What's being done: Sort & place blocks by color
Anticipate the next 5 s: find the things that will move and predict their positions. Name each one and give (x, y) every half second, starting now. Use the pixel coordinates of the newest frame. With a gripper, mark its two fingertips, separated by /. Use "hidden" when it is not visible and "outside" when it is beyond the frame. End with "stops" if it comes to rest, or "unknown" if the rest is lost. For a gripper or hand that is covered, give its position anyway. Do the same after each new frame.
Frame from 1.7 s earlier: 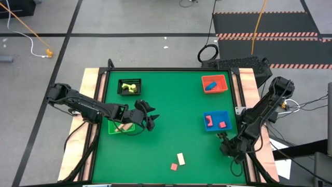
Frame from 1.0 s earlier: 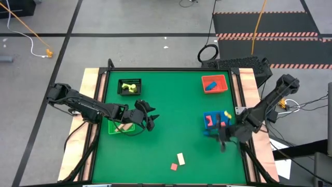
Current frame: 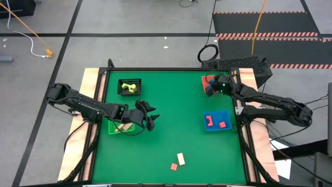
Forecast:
small blue block: (212, 82) hidden hidden (216, 88) stops
robot's left gripper: (156, 109)/(160, 115) (157, 108)/(160, 114) (157, 108)/(160, 114) (160, 113)/(163, 119) (166, 128)/(168, 136) (174, 145)/(174, 153) (175, 158)/(173, 166) (174, 160)/(173, 168) (175, 161)/(173, 172) (174, 164)/(172, 174) (175, 165)/(174, 169)
robot's right gripper: (210, 81)/(211, 80) (211, 79)/(215, 77) (196, 91)/(199, 88) (190, 116)/(190, 110) (191, 124)/(190, 117) stops

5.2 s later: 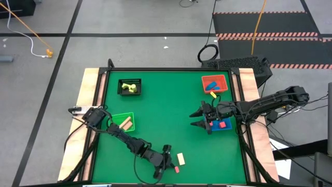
red square block: (177, 169) (177, 170) (177, 171) (177, 171) (178, 172) (179, 169) (183, 153) (187, 135) (191, 128) stops
robot's left gripper: (174, 167)/(174, 168) (176, 167)/(175, 172) (178, 167)/(175, 177) (180, 166)/(174, 176) (180, 169)/(176, 175) (179, 172)/(178, 173) (186, 159)/(186, 161) (188, 134)/(188, 136) (191, 128)/(192, 129) stops
robot's right gripper: (190, 123)/(190, 117) (190, 123)/(190, 117) (190, 123)/(190, 117) (190, 123)/(190, 117) (190, 123)/(189, 117) (190, 123)/(190, 117) (190, 123)/(189, 117) (192, 128)/(191, 124) (194, 133)/(191, 127) (192, 128)/(191, 126) (192, 126)/(192, 125)

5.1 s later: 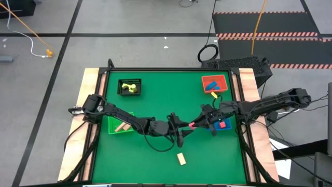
red square block: (192, 126) (206, 121) (215, 123) stops
robot's left gripper: (192, 125)/(194, 131) (183, 136)/(185, 144) (182, 140)/(182, 148) (182, 145)/(178, 153) (183, 150)/(178, 157) (183, 152)/(178, 159) (182, 155)/(180, 158) (184, 151)/(182, 157) (183, 161)/(181, 169) (186, 160)/(186, 168) (184, 158)/(184, 166)
robot's right gripper: (192, 124)/(192, 124) (206, 119)/(206, 119) (218, 121)/(219, 120) (211, 124)/(214, 117) (202, 121)/(203, 113) (200, 119)/(200, 112) stops

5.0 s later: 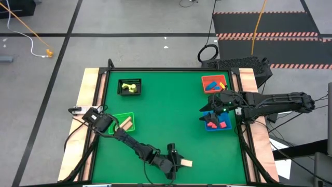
rectangular plain wooden block: (186, 163) (188, 162) (190, 158) (179, 144) (155, 130) hidden (126, 119) (126, 121) (127, 124) stops
robot's left gripper: (184, 158)/(184, 166) (186, 159)/(185, 164) (190, 155)/(189, 160) (180, 142)/(181, 147) (151, 130)/(153, 134) (127, 120)/(130, 123) (119, 118)/(122, 121) (118, 123)/(122, 126) (119, 125)/(123, 128) (118, 124)/(124, 129) (125, 121)/(130, 126)

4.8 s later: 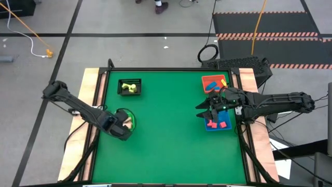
robot's left gripper: (120, 124)/(125, 129) (144, 114)/(146, 122) (154, 106)/(154, 114) (149, 97)/(149, 104) (139, 99)/(139, 105) stops
robot's right gripper: (197, 115)/(196, 108) (197, 115)/(196, 108) (197, 115)/(196, 108) (197, 115)/(196, 108) (197, 115)/(196, 108) (197, 115)/(196, 108) (197, 115)/(196, 108) (199, 107)/(198, 101) (215, 113)/(208, 105) (218, 117)/(211, 107) (219, 117)/(211, 107)

